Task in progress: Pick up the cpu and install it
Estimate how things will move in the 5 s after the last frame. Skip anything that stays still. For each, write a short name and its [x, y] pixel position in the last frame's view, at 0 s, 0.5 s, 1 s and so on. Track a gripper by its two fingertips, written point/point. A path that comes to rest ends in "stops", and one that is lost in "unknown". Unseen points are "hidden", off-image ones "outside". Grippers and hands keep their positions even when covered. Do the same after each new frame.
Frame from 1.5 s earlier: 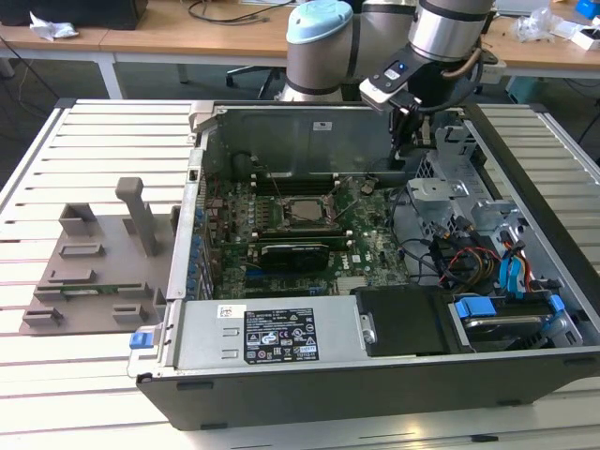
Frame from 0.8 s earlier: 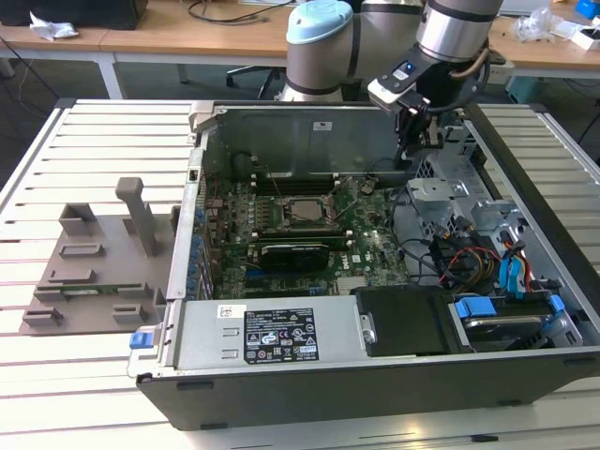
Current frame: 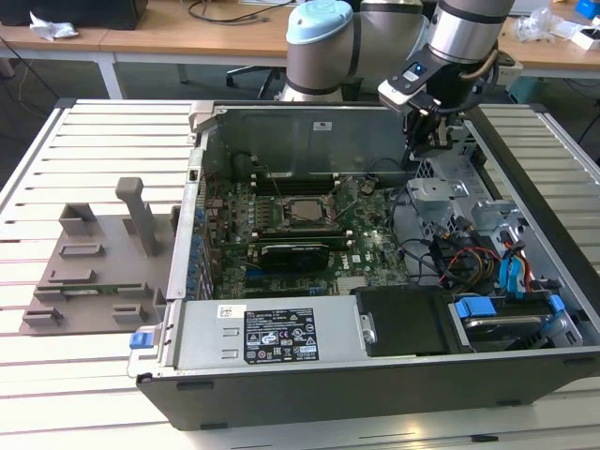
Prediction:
gripper: [408, 170]/[408, 170] [408, 170]/[408, 170] [410, 171]/[409, 170] [411, 172]/[411, 172] [412, 174]/[412, 173] [405, 176]/[405, 176] [389, 175]/[388, 174] [380, 178]/[380, 178] [368, 183]/[368, 183] [357, 186]/[357, 186] [351, 186]/[351, 186]

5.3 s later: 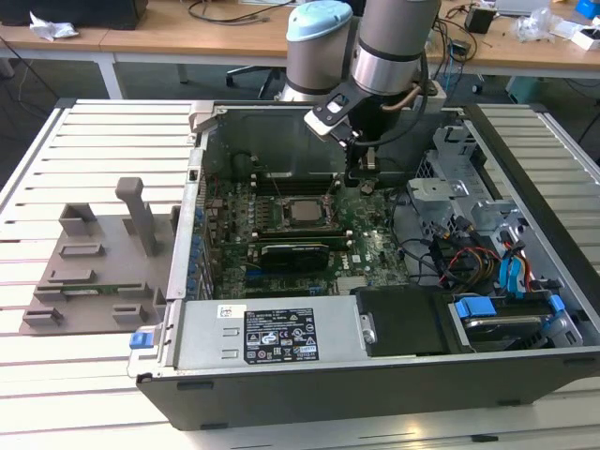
metal CPU socket retention plate: [331, 195] [314, 206] [307, 211] stops
gripper: [348, 186]/[348, 186] [331, 188]/[331, 187] [329, 188]/[329, 188] [328, 188]/[328, 188] [327, 189]/[327, 189] [326, 189]/[326, 189] [324, 190]/[324, 190] [320, 193]/[320, 193] [314, 195]/[314, 195] [306, 198]/[306, 198] [301, 204]/[301, 204]

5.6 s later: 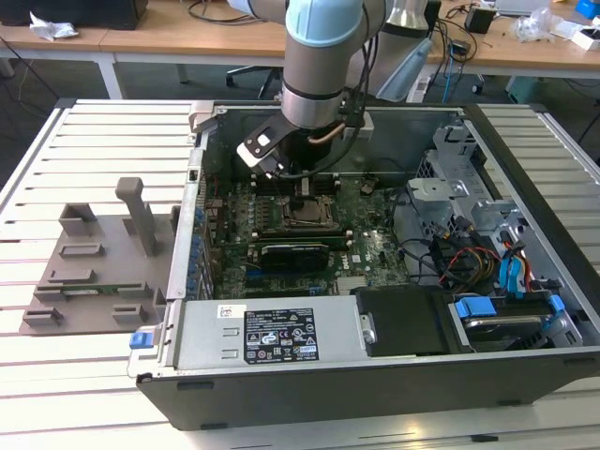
gripper: [296, 208]/[296, 207] [291, 208]/[291, 208] [291, 209]/[291, 209] [296, 207]/[296, 206] [299, 205]/[299, 205] [302, 205]/[302, 205] [303, 199]/[303, 199] [304, 195]/[304, 194] [304, 189]/[304, 189] [305, 183]/[305, 183] [306, 178]/[306, 177]

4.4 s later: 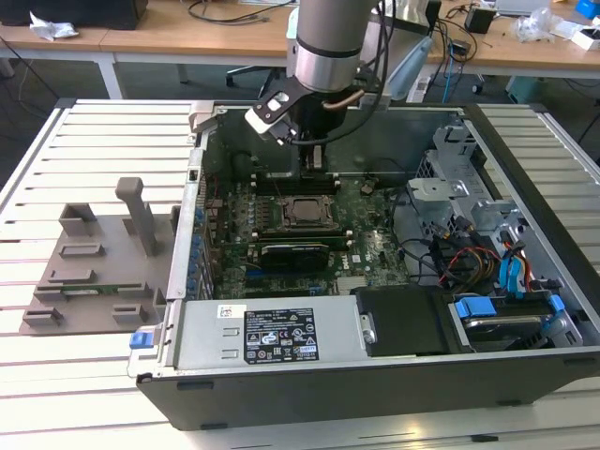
gripper: [305, 185]/[305, 184] [306, 178]/[305, 178] [306, 172]/[306, 172] stops

